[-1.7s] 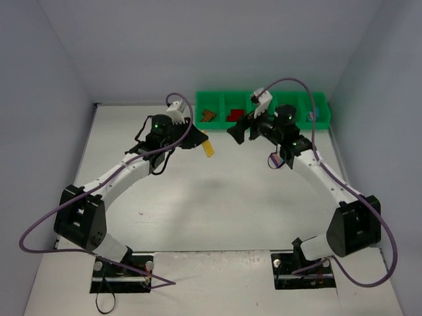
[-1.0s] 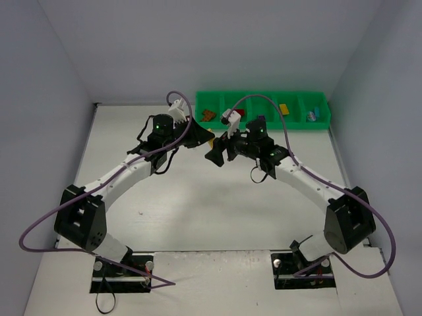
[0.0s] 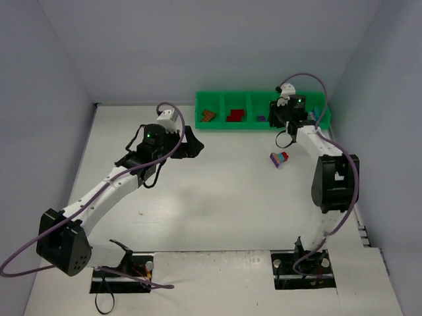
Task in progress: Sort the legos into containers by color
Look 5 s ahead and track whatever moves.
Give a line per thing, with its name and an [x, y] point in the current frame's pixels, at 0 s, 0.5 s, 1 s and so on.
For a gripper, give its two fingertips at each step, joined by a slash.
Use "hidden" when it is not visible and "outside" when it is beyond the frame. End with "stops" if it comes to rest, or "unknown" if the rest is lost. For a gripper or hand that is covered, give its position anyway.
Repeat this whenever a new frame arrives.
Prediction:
small red lego brick: [284, 156] [284, 156] [284, 156] [284, 156] hidden hidden hidden hidden [233, 160] [226, 163] [219, 170]
purple lego piece: [275, 160] [275, 160] [275, 160] [275, 160] [275, 160] [257, 159] hidden [223, 163] [224, 164] [216, 166] [209, 173]
teal lego brick: [280, 158] [280, 158] [280, 158] [280, 158] hidden hidden hidden hidden [229, 161] [222, 164] [214, 171]
robot's left gripper: [184, 145]/[203, 145] [175, 162]/[194, 162] [176, 163]/[194, 164] [178, 164]/[196, 167] [178, 168]/[196, 172] [177, 172]/[194, 175] [176, 170]/[194, 174] [175, 168]/[193, 171] [175, 170]/[193, 173] [175, 172]/[192, 179] [180, 169]/[196, 179]
robot's right gripper: [269, 119]/[275, 118] [288, 104]/[296, 103] [283, 109]/[298, 109] [281, 136]/[295, 142] [273, 152]/[286, 160] [257, 155]/[269, 158] [221, 176]/[236, 166] [221, 174]/[238, 168] [238, 153]/[242, 153] [234, 158]/[237, 157] [220, 167]/[223, 166]

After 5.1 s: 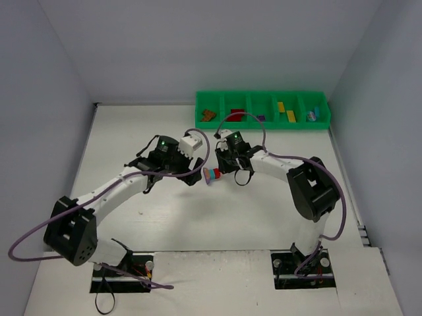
small red lego brick: [217, 173] [214, 176] [214, 177] [214, 177] [214, 177] [213, 176] [211, 158] [210, 156] [211, 155] [220, 150] [229, 119]
teal lego brick: [212, 174] hidden hidden hidden hidden hidden hidden hidden hidden [201, 159] [199, 158]
robot's left gripper: [186, 166]/[201, 177] [201, 164]/[211, 179] [205, 166]/[211, 182] [204, 169]/[208, 183] [206, 170]/[209, 181] [206, 170]/[209, 180] [201, 149]/[207, 161] [199, 149]/[206, 160] [200, 148]/[206, 158] [194, 153]/[201, 162] [192, 153]/[200, 161]
robot's right gripper: [220, 170]/[224, 168] [235, 169]/[250, 165] [238, 172]/[253, 167] [238, 172]/[253, 167] [239, 173]/[253, 169] [233, 171]/[247, 167] [213, 151]/[226, 150] [202, 154]/[212, 154] [205, 152]/[210, 152] [217, 146]/[222, 146] [229, 121]/[236, 120]

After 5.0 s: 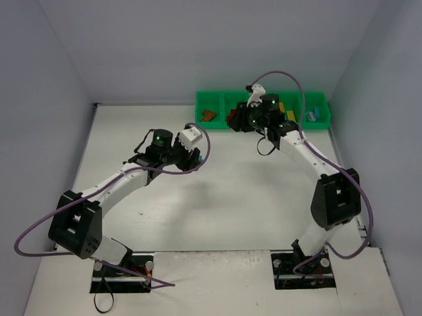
small red lego brick: [229, 119] [235, 118] [240, 118] [242, 118] hidden hidden hidden hidden hidden hidden hidden
purple lego piece: hidden hidden [199, 162] [201, 154] [206, 136] [209, 131] [211, 129] [212, 129] [213, 130] [214, 132] [215, 138]
teal lego brick: [199, 158] [199, 156] [199, 154] [200, 146] [203, 130] [205, 125] [206, 123] [207, 123] [207, 125] [208, 128] [209, 133]
robot's left gripper: [192, 154]/[200, 162] [194, 148]/[203, 154] [191, 151]/[201, 156] [193, 146]/[202, 149] [197, 132]/[205, 129] [200, 129]/[207, 125] [202, 128]/[209, 124] [203, 127]/[210, 123] [202, 129]/[211, 125] [203, 131]/[211, 128] [204, 136]/[212, 133]
robot's right gripper: [229, 123]/[235, 122] [232, 112]/[239, 111] [225, 114]/[241, 111] [229, 123]/[244, 120] [211, 144]/[224, 136] [205, 141]/[218, 132] [204, 136]/[216, 129] [207, 132]/[213, 129] [208, 135]/[214, 131] [207, 138]/[213, 134] [208, 143]/[213, 139]

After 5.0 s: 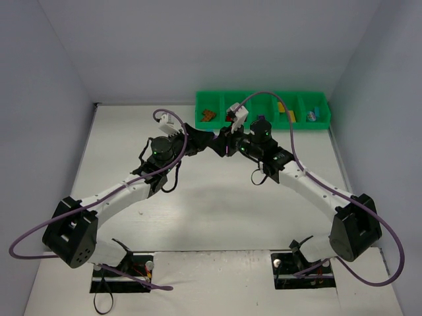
purple lego piece: [215, 138] [213, 141] [209, 150] [215, 159] hidden hidden hidden hidden [256, 111] stops
teal lego brick: [209, 133] [207, 134] [203, 136] [178, 135] [171, 157] [172, 164] [181, 160] [192, 158] [196, 157] hidden hidden
robot's left gripper: [204, 136]/[212, 133] [205, 136]/[210, 135] [199, 137]/[204, 136] [175, 135]/[180, 135] [167, 157]/[173, 159] [169, 163]/[175, 166] [181, 158]/[185, 163] [190, 153]/[194, 159] [194, 151]/[197, 158] [194, 151]/[198, 157] [189, 143]/[202, 163]
robot's right gripper: [208, 143]/[213, 139] [208, 146]/[213, 141] [209, 153]/[214, 149] [232, 141]/[239, 139] [255, 107]/[262, 108] [250, 107]/[265, 108] [228, 117]/[242, 115] [198, 141]/[210, 136] [190, 149]/[201, 144] [190, 156]/[199, 151] [194, 155]/[199, 153]

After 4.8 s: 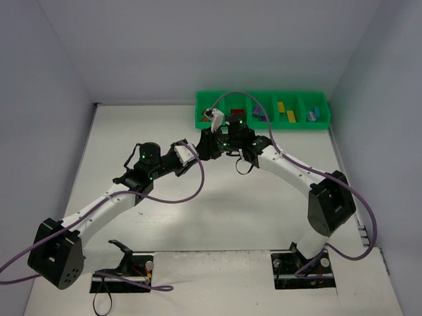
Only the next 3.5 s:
robot's left gripper: [194, 152]/[198, 158] [178, 141]/[197, 156] [151, 163]/[175, 164] [144, 170]/[168, 168] [134, 165]/[160, 161] [116, 165]/[144, 160] [110, 169]/[139, 165] [111, 172]/[140, 167]
robot's right gripper: [191, 156]/[195, 155] [236, 130]/[243, 129] [304, 106]/[311, 108] [301, 98]/[319, 102] [307, 86]/[331, 93] [312, 115]/[342, 122] [302, 147]/[332, 152] [299, 155]/[329, 159]

